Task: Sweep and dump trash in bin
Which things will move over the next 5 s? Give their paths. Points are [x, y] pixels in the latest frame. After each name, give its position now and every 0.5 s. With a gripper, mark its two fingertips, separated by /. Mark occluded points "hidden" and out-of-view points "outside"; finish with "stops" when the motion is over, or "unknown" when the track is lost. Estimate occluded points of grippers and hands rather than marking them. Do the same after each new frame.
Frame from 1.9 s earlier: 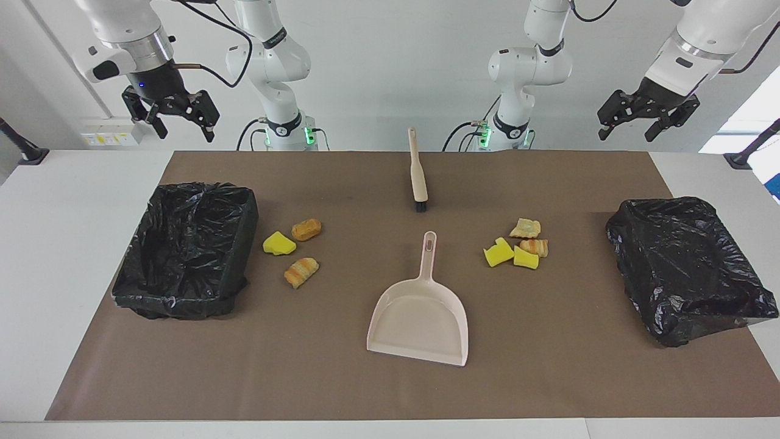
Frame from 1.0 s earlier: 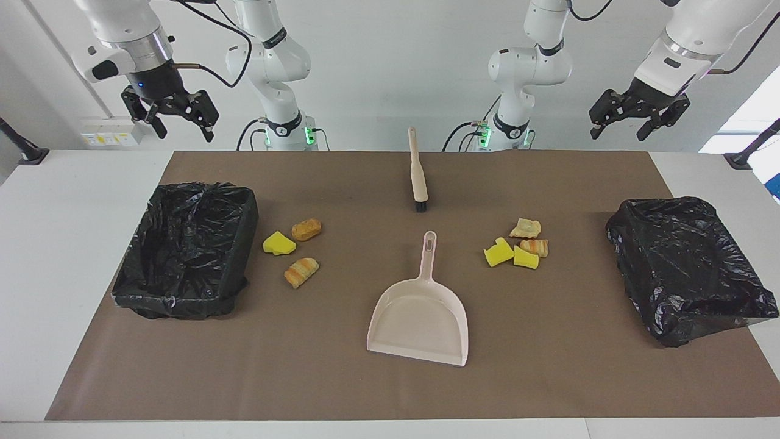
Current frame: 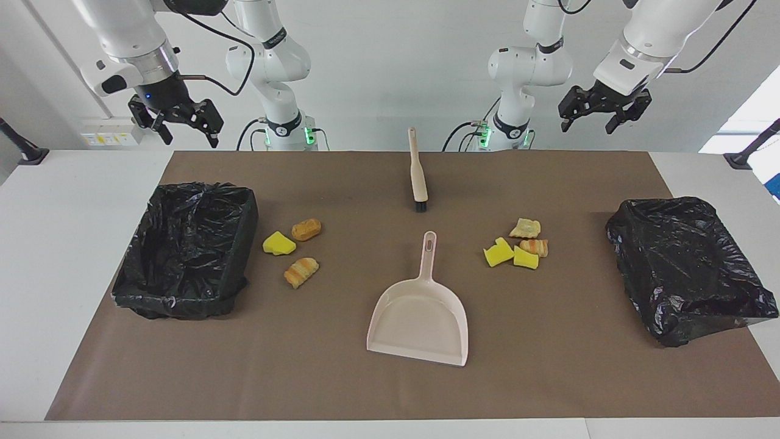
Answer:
beige dustpan: [419, 310] [419, 310] [419, 310] [419, 310] [419, 310] [419, 310] [419, 310] [419, 310] [411, 308] [395, 294] [399, 265]
beige hand brush with black bristles: [418, 172] [418, 172] [418, 172] [418, 172] [418, 172] hidden hidden hidden [433, 174] [475, 203] [545, 232]
robot's left gripper: [565, 130]/[607, 131] [541, 127]/[581, 129] [465, 128]/[501, 131] [421, 127]/[452, 127] [403, 144]/[431, 143] [403, 151]/[428, 151] [404, 151]/[423, 150] [405, 150]/[422, 150] [415, 150]/[422, 149] [459, 170]/[468, 168] [523, 201]/[532, 199]
robot's right gripper: [172, 142]/[214, 145] [203, 170]/[246, 173] [262, 229]/[302, 234] [334, 247]/[369, 255] [387, 248]/[421, 259] [409, 250]/[442, 259] [414, 252]/[441, 258] [418, 252]/[438, 257] [417, 253]/[429, 255] [381, 233]/[394, 232] [347, 214]/[358, 207]

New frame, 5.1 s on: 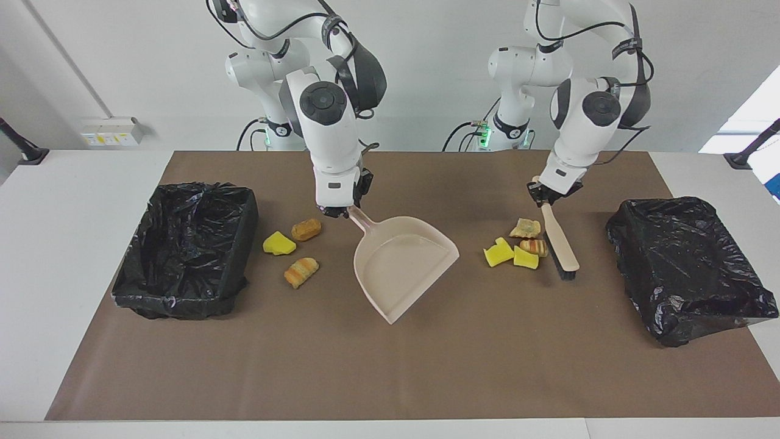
beige dustpan: [400, 260] [403, 238] [412, 222] [413, 223] [415, 222] [413, 226] [413, 226] [413, 226] [410, 227] [386, 225] [331, 220]
beige hand brush with black bristles: [558, 237] [569, 235] [558, 230] [538, 229] [525, 230] [501, 227] [460, 215] [449, 205] [457, 194] [451, 181] [437, 171]
notched yellow sponge piece: [498, 252] [498, 252] [498, 253] [493, 254] [480, 256] [455, 252] [414, 239] [407, 232] [404, 234] [375, 230] [314, 223]
rectangular yellow sponge piece: [525, 257] [525, 257] [525, 258] [520, 262] [507, 264] [482, 258] [438, 245] [429, 241] [430, 242] [402, 241] [339, 238]
pale bread piece: [525, 228] [525, 228] [524, 228] [515, 229] [502, 229] [480, 226] [442, 217] [425, 212] [423, 212] [401, 208] [347, 204]
small striped pastry: [534, 248] [534, 248] [532, 248] [522, 248] [507, 249] [482, 244] [441, 232] [429, 226] [428, 227] [403, 225] [347, 222]
robot's left gripper: [534, 204]/[543, 203] [554, 205]/[563, 204] [546, 201]/[555, 200] [526, 201]/[535, 201] [518, 203]/[526, 203] [499, 199]/[507, 200] [459, 186]/[467, 188] [442, 176]/[450, 177] [445, 167]/[454, 166] [444, 151]/[452, 150] [419, 143]/[426, 143]
robot's right gripper: [346, 215]/[356, 207] [341, 213]/[346, 203] [360, 207]/[362, 196] [362, 209]/[364, 199] [364, 210]/[367, 200] [364, 212]/[367, 202] [364, 212]/[367, 202] [363, 212]/[367, 202] [363, 212]/[366, 202] [333, 203]/[338, 193] [276, 187]/[284, 177]

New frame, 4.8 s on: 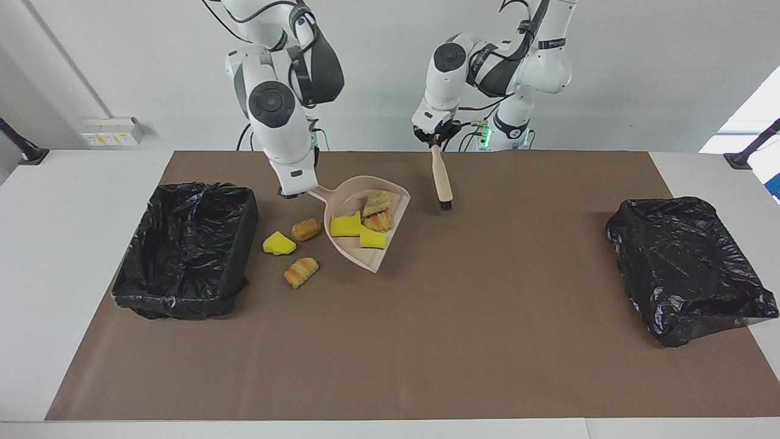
beige dustpan: [362, 221] [287, 220] [213, 219] [146, 216] [142, 212] [129, 207] [123, 196] [195, 209] [327, 239] [404, 272] [434, 278]
beige hand brush with black bristles: [440, 172] [434, 170] [427, 168] [422, 165] [421, 164] [420, 163] [420, 163] [420, 163] [420, 163] [420, 163] hidden
notched yellow sponge piece: [346, 224] [269, 222] [191, 220] [122, 217] [126, 215] [153, 234] [156, 244] stops
rectangular yellow sponge piece: [373, 238] [292, 239] [212, 240] [142, 239] [153, 234] [169, 247] stops
pale bread piece: [377, 202] [305, 205] [234, 208] [171, 207] [175, 201] [184, 218] [182, 221] hidden [180, 221] stops
small striped pastry: [378, 221] [303, 223] [229, 226] [163, 226] [167, 221] [195, 237] [202, 241] hidden [202, 241] stops
robot's left gripper: [431, 147]/[439, 146] [415, 141]/[423, 141] [416, 143]/[423, 142] [413, 146]/[432, 145] [426, 168]/[454, 167] [485, 168]/[519, 169] [550, 147]/[588, 148] [577, 141]/[616, 143] [592, 145]/[633, 147] [595, 140]/[638, 145] [597, 138]/[641, 143]
robot's right gripper: [303, 191]/[309, 181] [233, 183]/[243, 174] [158, 176]/[170, 168] [85, 163]/[99, 156] [70, 163]/[82, 154] [54, 162]/[65, 153] [39, 151]/[50, 141] [109, 158]/[121, 149] [277, 193]/[286, 184] [368, 218]/[380, 214] [421, 224]/[432, 223]

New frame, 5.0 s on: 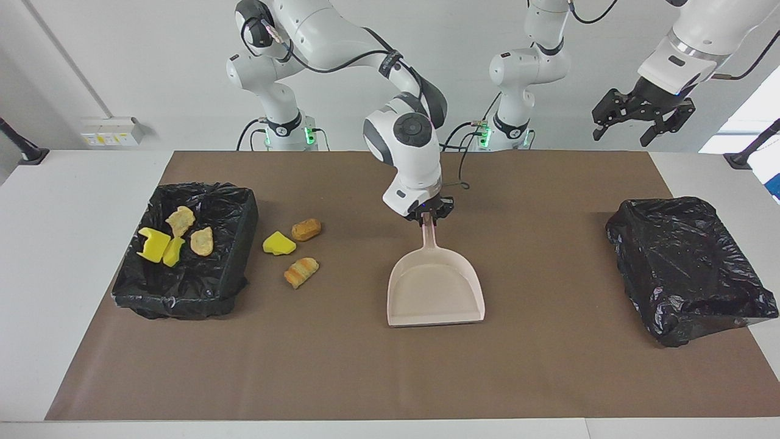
robot's left gripper: [597, 138]/[641, 143] [596, 138]/[640, 143] [594, 137]/[638, 142] [590, 137]/[634, 143] [587, 136]/[631, 141] [522, 176]/[563, 182] [456, 204]/[491, 207] [423, 240]/[456, 241] [416, 248]/[445, 249] [425, 251]/[436, 251] [464, 235]/[475, 240]
robot's right gripper: [422, 225]/[433, 224] [425, 232]/[436, 232] [415, 230]/[447, 229] [384, 188]/[420, 187] [386, 142]/[419, 139] [393, 129]/[424, 127] [401, 131]/[429, 129] [405, 137]/[432, 135] [410, 139]/[427, 138] [418, 139]/[425, 139] [407, 132]/[414, 132]

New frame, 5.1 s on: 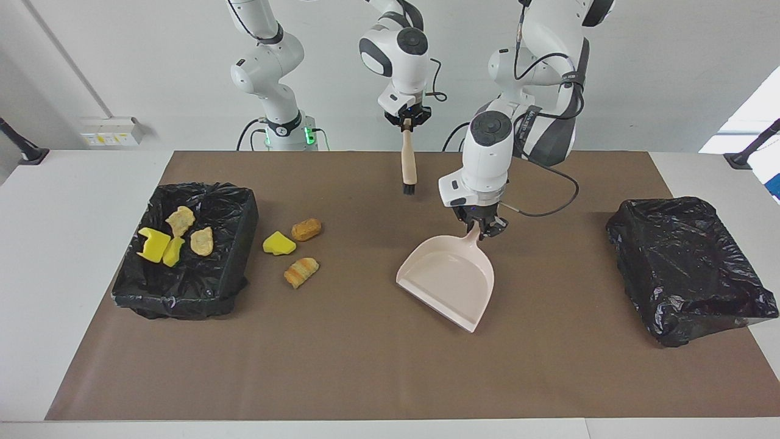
beige dustpan: [448, 273] [446, 256] [436, 241] [425, 241] [419, 240] [419, 240] [419, 238] [417, 229] [419, 220] stops
beige hand brush with black bristles: [408, 156] [380, 162] [322, 212] [275, 237] [323, 229] [367, 215] [374, 205] [327, 188] [325, 184] [359, 190] [385, 190]
yellow sponge wedge: [279, 244] [279, 244] [279, 244] [279, 244] [317, 233] [364, 224] [375, 224] [369, 220] [372, 216] [390, 212] [405, 210]
brown bread nugget: [306, 229] [306, 229] [306, 229] [306, 229] [330, 217] [347, 205] [349, 205] [349, 205] [354, 204] [379, 198] [400, 195]
striped croissant: [301, 272] [301, 272] [301, 272] [301, 272] [341, 255] [384, 237] [395, 235] [389, 226] [393, 216] [409, 219] [419, 221]
robot's left gripper: [471, 233]/[481, 238] [479, 223]/[486, 231] [471, 220]/[474, 229] [460, 220]/[464, 229] [455, 219]/[458, 228] [455, 219]/[458, 228] [454, 218]/[458, 227] [453, 212]/[455, 221] stops
robot's right gripper: [402, 129]/[410, 129] [375, 136]/[383, 137] [308, 183]/[317, 184] [269, 198]/[278, 198] [313, 194]/[321, 193] [355, 183]/[363, 181] [363, 168]/[371, 165] [320, 149]/[329, 149] [323, 152]/[332, 153] [349, 162]/[357, 162] [385, 155]/[393, 154]

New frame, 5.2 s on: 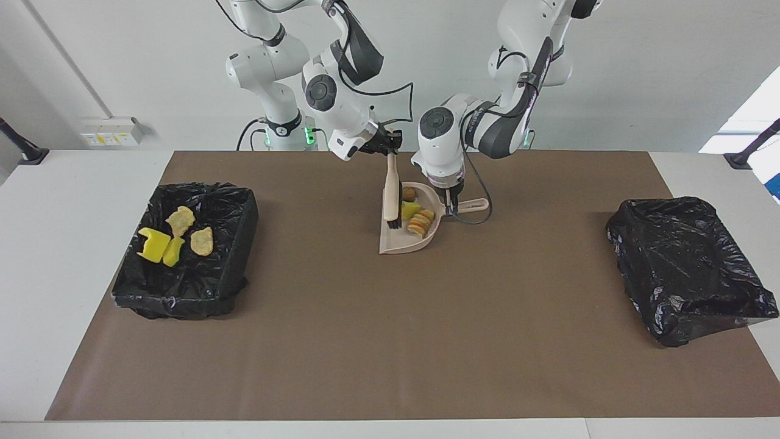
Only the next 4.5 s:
beige dustpan: [417, 217] [421, 218] [434, 226] [490, 227] [577, 226] [659, 225] [714, 237] [737, 225] [749, 220] [755, 219]
beige hand brush with black bristles: [391, 188] [364, 182] [363, 180] [378, 181] [381, 184] [382, 188] [386, 190] [382, 187] stops
yellow sponge wedge: [408, 211] [407, 212] [420, 218] [476, 220] [564, 220] [646, 216] [694, 229] [705, 217] [682, 222] [656, 228]
brown bread nugget: [405, 195] [407, 197] [417, 205] [468, 207] [548, 208] [627, 207] [676, 219] [690, 205] [672, 205] [655, 213]
striped croissant: [420, 222] [424, 224] [438, 229] [497, 229] [588, 227] [671, 226] [724, 239] [733, 226] [706, 225] [686, 229]
robot's left gripper: [453, 208]/[454, 217] [456, 209]/[457, 218] [469, 212]/[470, 221] [515, 207]/[519, 216] [609, 200]/[617, 209] [696, 197]/[707, 205] [767, 213]/[778, 222] outside outside outside
robot's right gripper: [387, 153]/[395, 151] [357, 146]/[366, 145] [357, 146]/[366, 146] [378, 147]/[386, 147] [377, 149]/[385, 149] [380, 156]/[387, 156] [384, 158]/[393, 158] [379, 159]/[396, 158] [377, 158]/[407, 157] [349, 159]/[380, 160]

